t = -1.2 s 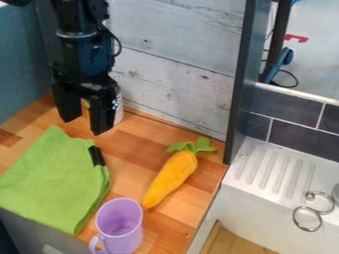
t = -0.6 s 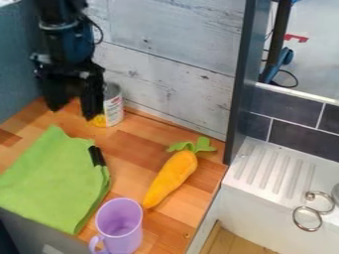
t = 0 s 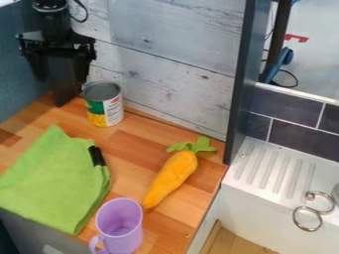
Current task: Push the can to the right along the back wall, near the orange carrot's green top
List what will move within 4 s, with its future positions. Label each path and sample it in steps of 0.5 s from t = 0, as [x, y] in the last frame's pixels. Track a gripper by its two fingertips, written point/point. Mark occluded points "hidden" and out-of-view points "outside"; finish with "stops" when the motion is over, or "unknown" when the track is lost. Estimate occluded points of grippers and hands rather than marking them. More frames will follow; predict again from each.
corn can: [104, 104] [104, 104] [102, 104] [102, 104] [102, 104] [110, 107] [140, 116] [151, 120] [161, 124]
black robot gripper: [41, 81]/[81, 85] [48, 85]/[86, 83] [44, 92]/[80, 88] [41, 98]/[74, 91] [43, 104]/[73, 94] [60, 114]/[86, 101] [80, 119]/[109, 108] [63, 107]/[98, 102] [46, 94]/[86, 95]

